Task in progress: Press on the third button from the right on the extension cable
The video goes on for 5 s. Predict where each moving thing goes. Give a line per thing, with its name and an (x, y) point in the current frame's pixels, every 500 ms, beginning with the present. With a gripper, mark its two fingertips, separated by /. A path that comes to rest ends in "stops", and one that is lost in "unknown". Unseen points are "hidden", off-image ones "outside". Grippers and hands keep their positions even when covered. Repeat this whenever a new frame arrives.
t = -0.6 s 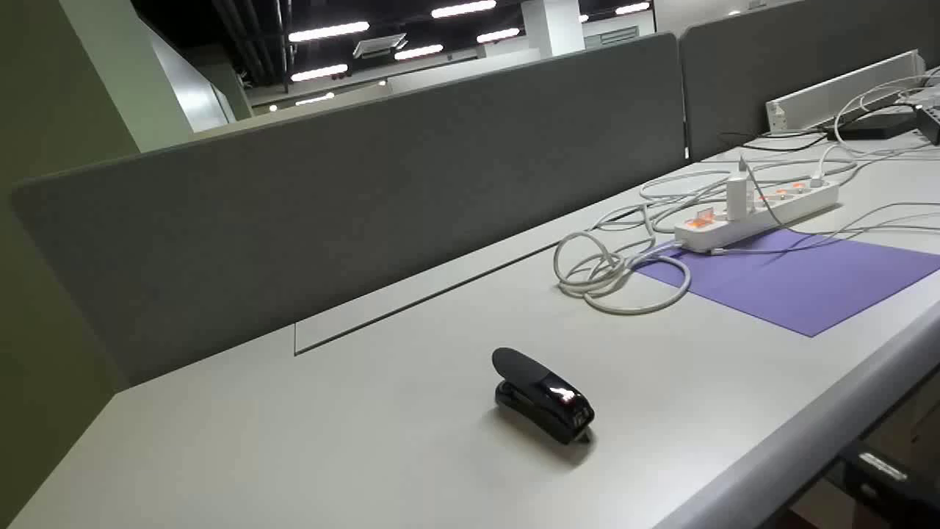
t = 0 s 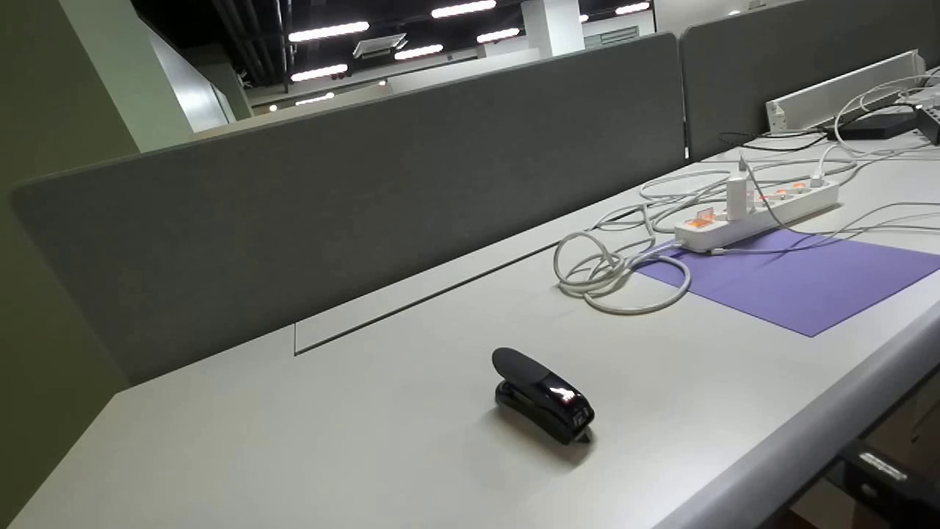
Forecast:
black robot gripper: outside outside outside outside (736, 22)/(784, 15) (721, 37)/(769, 30) (697, 63)/(742, 57) (709, 78)/(760, 77) (726, 107)/(779, 110) (727, 119)/(779, 122) (733, 131)/(774, 133)

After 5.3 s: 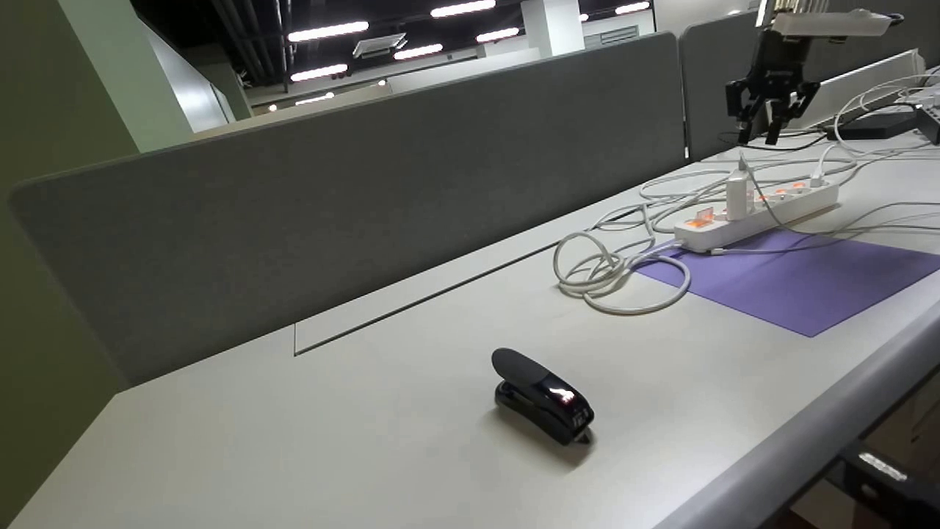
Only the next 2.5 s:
black robot gripper: (743, 141)/(770, 143) (749, 158)/(756, 159) (751, 174)/(757, 175) (751, 185)/(757, 185) (749, 191)/(755, 191) (748, 195)/(754, 195)

